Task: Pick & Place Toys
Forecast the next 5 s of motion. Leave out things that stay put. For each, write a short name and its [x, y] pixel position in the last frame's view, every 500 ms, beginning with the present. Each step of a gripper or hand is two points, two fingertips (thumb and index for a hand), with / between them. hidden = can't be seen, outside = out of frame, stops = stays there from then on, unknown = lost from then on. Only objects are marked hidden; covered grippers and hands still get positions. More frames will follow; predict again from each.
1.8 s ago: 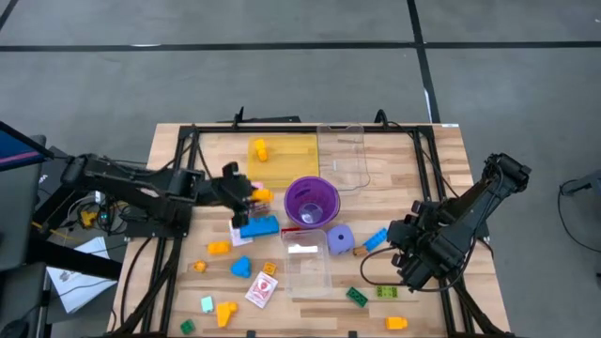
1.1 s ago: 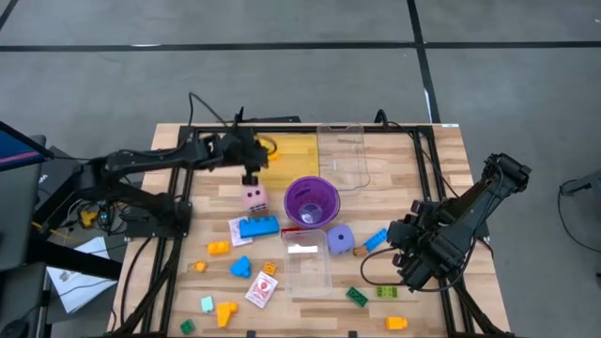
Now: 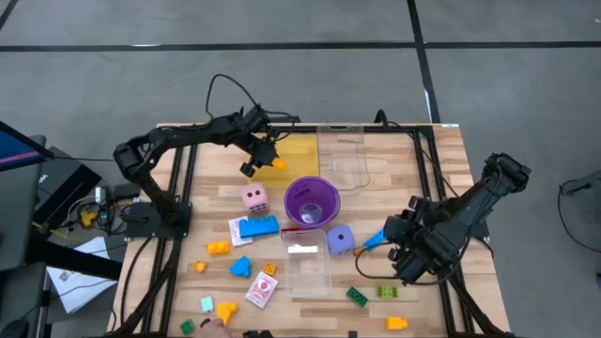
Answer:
yellow toy block: [277, 163] [275, 153] [276, 151] [277, 149] [277, 148] [275, 150] [273, 152] [270, 155] stops
human hand: [226, 330]/[210, 319] [235, 317]/[212, 305] [234, 318]/[211, 306] [235, 321]/[212, 310] [240, 328]/[218, 321] [243, 331]/[220, 327] [245, 330]/[218, 327] [246, 330]/[216, 328] outside outside outside
robot's left gripper: [278, 159]/[274, 165] [277, 148]/[273, 154] [278, 146]/[274, 154] [279, 144]/[276, 152] [290, 141]/[290, 142] [291, 139]/[291, 139] [285, 145]/[285, 145] [280, 146]/[280, 146] [271, 149]/[271, 149] [265, 173]/[265, 173] [263, 171]/[263, 172]

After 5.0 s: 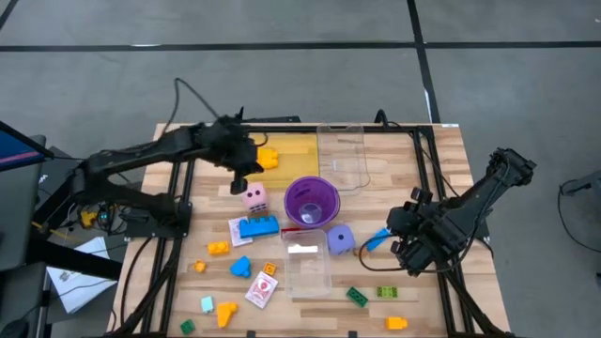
yellow toy block: [218, 248] [218, 248] [218, 248] [218, 248] [218, 248] [218, 248] [218, 248] [218, 248] [234, 226] [260, 172] hidden
robot's left gripper: [263, 171]/[263, 172] [243, 202]/[241, 214] [235, 221]/[233, 234] [215, 237]/[216, 248] [219, 236]/[221, 249] [220, 241]/[220, 254] [219, 245]/[220, 254] [216, 247]/[218, 253] [233, 223]/[236, 229] [259, 170]/[264, 174] [267, 155]/[273, 156]

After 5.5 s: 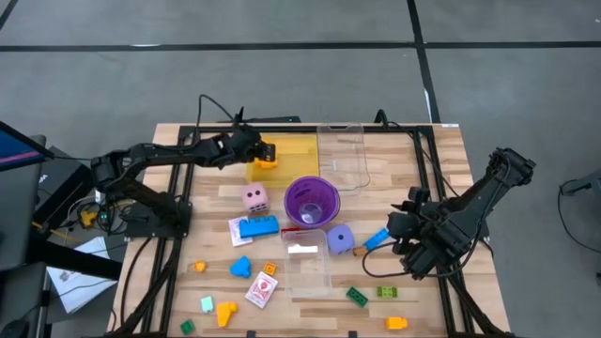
robot's left gripper: [261, 148]/[268, 149] [263, 149]/[270, 150] [262, 148]/[269, 149] [261, 147]/[268, 148] [259, 145]/[269, 146] [260, 135]/[271, 137] [257, 122]/[264, 132] [250, 153]/[251, 170] [234, 207]/[231, 226] [211, 238]/[213, 255] [201, 255]/[202, 275]
robot's right gripper: [388, 213]/[391, 205] [388, 213]/[391, 205] [388, 213]/[391, 205] [388, 213]/[391, 205] [389, 214]/[391, 205] [389, 214]/[392, 206] [388, 211]/[391, 202] [393, 202]/[398, 190] [393, 199]/[401, 183] [392, 194]/[401, 179] [391, 192]/[400, 177]

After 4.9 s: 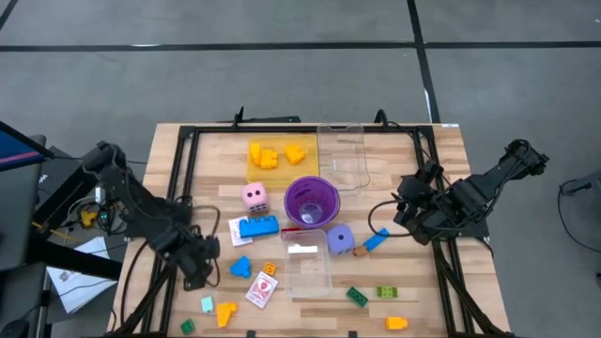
small yellow block: hidden hidden hidden hidden hidden hidden [226, 231] [249, 200] [260, 155] [270, 143] [269, 147]
robot's left gripper: [202, 254]/[203, 273] [201, 252]/[202, 271] [199, 254]/[199, 273] [199, 257]/[199, 272] [198, 260]/[198, 270] [205, 258]/[208, 266] [226, 231]/[229, 239] [250, 195]/[254, 202] [261, 148]/[265, 153] [271, 139]/[275, 145] [266, 147]/[270, 152]

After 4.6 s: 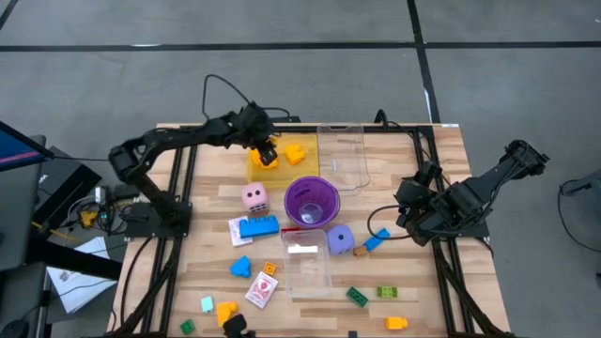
robot's left gripper: [271, 141]/[275, 147] [265, 146]/[268, 151] [263, 143]/[267, 150] [261, 138]/[266, 147] [260, 137]/[266, 146] [254, 131]/[260, 142] [248, 165]/[250, 177] [263, 183]/[263, 198] [274, 185]/[275, 201] [265, 189]/[268, 204] [253, 179]/[261, 198]

